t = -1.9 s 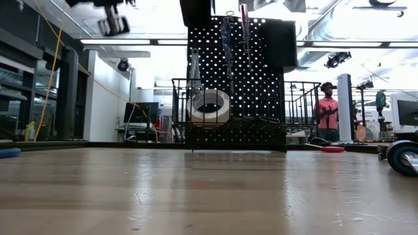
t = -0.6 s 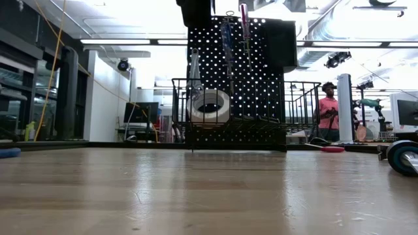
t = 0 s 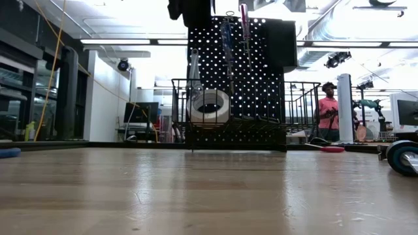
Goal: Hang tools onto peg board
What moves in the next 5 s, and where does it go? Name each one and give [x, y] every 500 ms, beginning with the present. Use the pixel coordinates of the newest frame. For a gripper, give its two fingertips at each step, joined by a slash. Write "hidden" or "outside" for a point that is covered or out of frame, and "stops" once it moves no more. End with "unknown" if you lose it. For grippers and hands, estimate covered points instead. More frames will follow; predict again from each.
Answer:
robot's left gripper: outside outside outside [170, 32]/[173, 24] [186, 49]/[187, 43] [191, 53]/[191, 46] [179, 55]/[181, 50] [162, 35]/[163, 27] [151, 14]/[151, 4] [104, 57]/[109, 45] [31, 114]/[49, 109]
robot's right gripper: outside [262, 15]/[263, 15] [268, 32]/[270, 33] [265, 30]/[271, 33] [263, 28]/[269, 32] [258, 20]/[264, 25] outside outside stops

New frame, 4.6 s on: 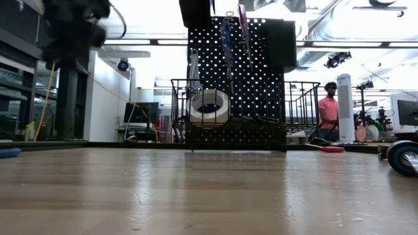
blue and red handled pliers: [5, 153] [5, 153] [5, 153] [21, 154] [48, 155] [54, 155] [54, 155] [54, 155] [93, 136] [141, 131] [204, 148]
robot's left gripper: [79, 73]/[87, 63] [29, 116]/[48, 112] outside/[15, 149] outside/[8, 169] [96, 107]/[96, 107] [88, 107]/[87, 107] [77, 121]/[58, 109] [52, 175]/[28, 180] [67, 167]/[65, 167] [138, 102]/[137, 101] outside
robot's right gripper: outside outside outside outside outside outside outside/[267, 1] outside/[270, 6] outside/[272, 4] outside outside

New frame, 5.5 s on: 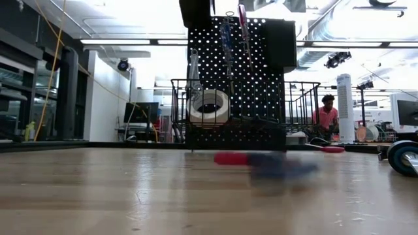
blue and red handled pliers: [266, 166] [287, 180] [287, 180] [293, 176] [313, 163] hidden hidden hidden hidden hidden hidden
robot's left gripper: outside [143, 15]/[143, 15] [122, 14]/[122, 14] [119, 14]/[119, 14] [123, 15]/[123, 15] [142, 10]/[142, 10] [154, 4]/[154, 4] [153, 10]/[153, 10] [144, 23]/[144, 23] [129, 38]/[129, 38] [125, 34]/[125, 34]
robot's right gripper: outside [283, 20]/[275, 33] [264, 131]/[269, 143] outside/[295, 219] [298, 139]/[298, 139] outside [276, 9]/[276, 9] [269, 24]/[274, 26] [268, 17]/[280, 22] [287, 3]/[297, 17] [361, 54]/[381, 60]

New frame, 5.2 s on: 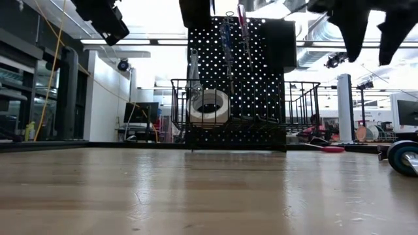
robot's left gripper: [124, 34]/[124, 34] [126, 47]/[126, 47] [131, 52]/[131, 52] [132, 52]/[132, 52] [133, 53]/[133, 53] [134, 54]/[134, 54] [136, 53]/[136, 53] [137, 55]/[137, 55] [138, 58]/[138, 58] stops
robot's right gripper: [354, 72]/[382, 75] [329, 77]/[331, 77] [332, 70]/[332, 70] [312, 64]/[312, 64] [325, 59]/[325, 59] [306, 87]/[306, 87] [313, 114]/[313, 114] [316, 146]/[316, 146] [311, 149]/[319, 148] [315, 154]/[326, 153] [321, 159]/[321, 159]

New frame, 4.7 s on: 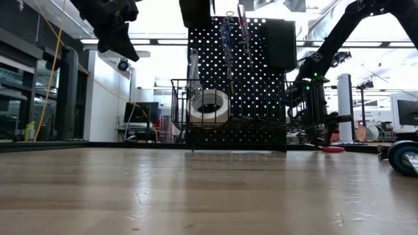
red handled pliers: [327, 149] [323, 141] [317, 121] [310, 97] hidden hidden hidden hidden hidden hidden hidden
robot's left gripper: [137, 60]/[137, 60] [138, 59]/[138, 59] [138, 59]/[138, 59] [138, 59]/[138, 59] [138, 47]/[138, 47] outside outside outside outside outside outside
robot's right gripper: [315, 155]/[323, 154] [321, 156]/[321, 156] [317, 127]/[317, 127] [307, 82]/[307, 82] outside outside outside outside outside outside outside

